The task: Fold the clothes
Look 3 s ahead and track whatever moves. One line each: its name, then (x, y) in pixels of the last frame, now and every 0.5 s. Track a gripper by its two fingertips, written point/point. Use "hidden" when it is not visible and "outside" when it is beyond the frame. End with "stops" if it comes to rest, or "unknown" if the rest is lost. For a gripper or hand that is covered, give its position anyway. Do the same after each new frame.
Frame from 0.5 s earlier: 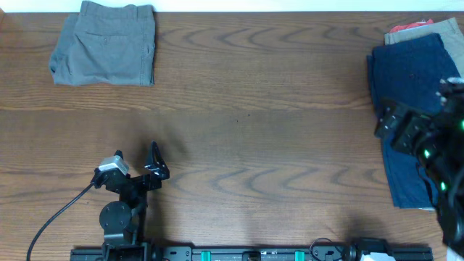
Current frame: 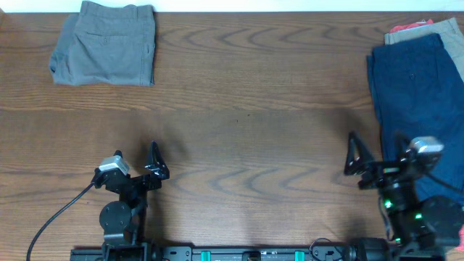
right gripper: (352, 132)/(398, 133) (340, 139)/(385, 135) (330, 145)/(373, 137) (327, 149)/(370, 141) stops

